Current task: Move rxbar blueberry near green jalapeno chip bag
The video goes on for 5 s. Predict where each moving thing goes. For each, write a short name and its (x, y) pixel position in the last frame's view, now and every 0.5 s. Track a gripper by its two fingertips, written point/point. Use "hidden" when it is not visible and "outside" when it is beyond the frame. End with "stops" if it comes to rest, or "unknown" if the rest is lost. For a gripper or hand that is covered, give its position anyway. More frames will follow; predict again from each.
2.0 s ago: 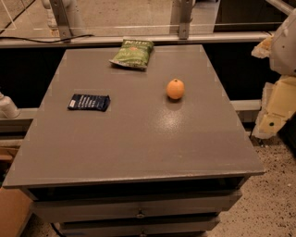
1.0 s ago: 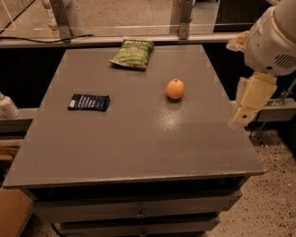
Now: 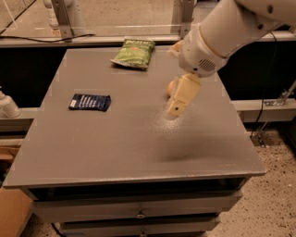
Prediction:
dark blue rxbar blueberry bar: (89, 103) (89, 103) (89, 103) (89, 103) (89, 103) (89, 103) (89, 103) (89, 103) (92, 100) (98, 96) (105, 91)
robot gripper with yellow fingers: (170, 117)/(170, 52) (154, 119)/(156, 59) (143, 118)/(146, 61) (128, 115)/(135, 62) (118, 115)/(129, 67) (108, 116)/(124, 72) (95, 116)/(113, 73) (88, 118)/(105, 80) (90, 111)/(103, 83) (97, 100)/(105, 84) (104, 93)/(111, 81)

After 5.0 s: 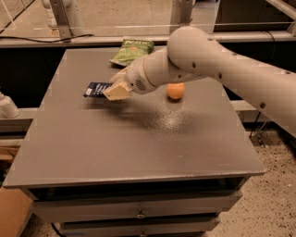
dark blue rxbar blueberry bar: (105, 91) (108, 86) (119, 81) (143, 70) (164, 55) (166, 51) (164, 55) (162, 59) (160, 62) stops
robot gripper with yellow fingers: (104, 93)/(111, 81) (109, 89)/(115, 75) (119, 84)/(125, 71) (144, 73)/(149, 60) (165, 58)/(171, 45) (167, 54)/(173, 43) (164, 57)/(170, 47) (162, 61)/(168, 50) (160, 64)/(166, 53) (159, 68)/(170, 48) (158, 72)/(174, 43)

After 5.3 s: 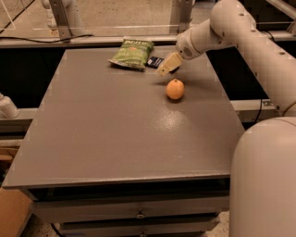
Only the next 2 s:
robot gripper with yellow fingers: (158, 74)/(177, 39) (163, 68)/(185, 30) (165, 64)/(191, 23) (166, 69)/(195, 27) (169, 74)/(198, 31)

